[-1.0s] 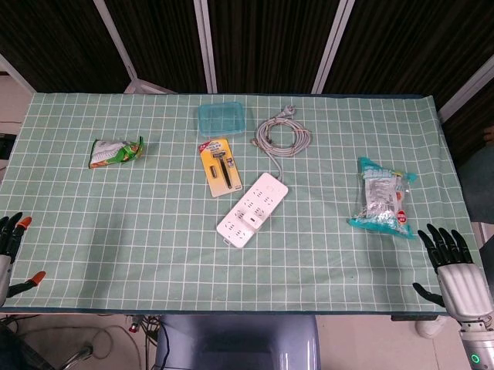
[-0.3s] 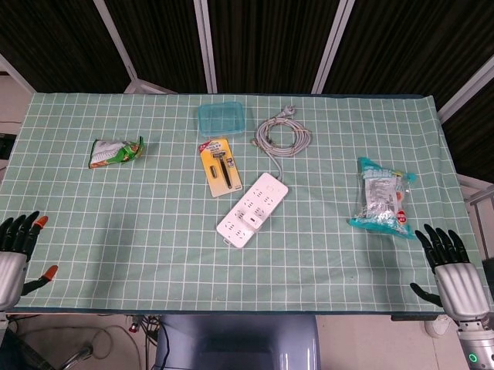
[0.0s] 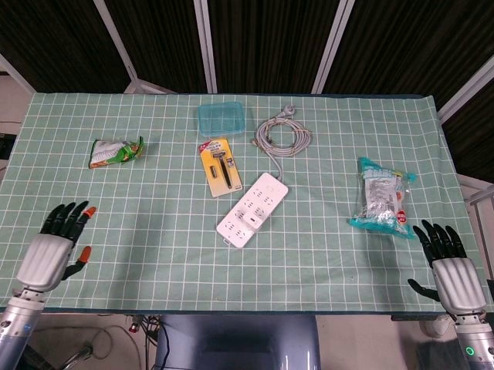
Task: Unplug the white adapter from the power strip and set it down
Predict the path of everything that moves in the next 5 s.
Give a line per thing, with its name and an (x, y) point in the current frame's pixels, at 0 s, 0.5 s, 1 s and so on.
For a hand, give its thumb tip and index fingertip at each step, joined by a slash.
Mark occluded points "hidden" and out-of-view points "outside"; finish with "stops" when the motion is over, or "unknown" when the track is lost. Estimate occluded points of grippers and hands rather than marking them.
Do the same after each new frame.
left robot hand: (89, 247)/(94, 208) (171, 247)/(191, 217) (215, 257)/(235, 231) (224, 258)/(242, 235) (224, 257)/(240, 235) stops
right robot hand: (409, 281)/(414, 227) (386, 258)/(384, 203) (366, 239)/(355, 183) (331, 229)/(310, 177) (304, 225)/(280, 176) (298, 232)/(274, 194) (282, 240)/(258, 209) (269, 238)/(245, 209) (267, 234)/(244, 204) (264, 234)/(242, 207) (262, 233)/(242, 206)

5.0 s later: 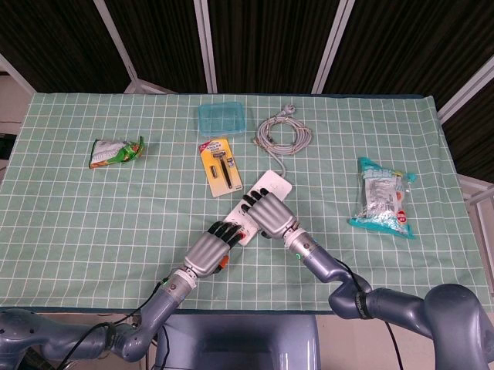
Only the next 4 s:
white adapter: (255, 219) (255, 219) (255, 219) (255, 218) (257, 211) (275, 201) (325, 197) (350, 233) (360, 250)
left robot hand: (228, 257)/(244, 235) (228, 257)/(244, 235) (229, 257)/(245, 235) (229, 258)/(245, 236) (229, 258)/(245, 236) (222, 249)/(236, 226) (191, 222)/(204, 192) (129, 241)/(132, 198) (93, 256)/(86, 204)
right robot hand: (262, 233)/(242, 206) (263, 232)/(245, 206) (262, 230)/(246, 206) (262, 229)/(246, 205) (263, 223)/(248, 197) (280, 213)/(266, 186) (326, 210)/(319, 182) (358, 231)/(352, 185) (370, 243)/(371, 196)

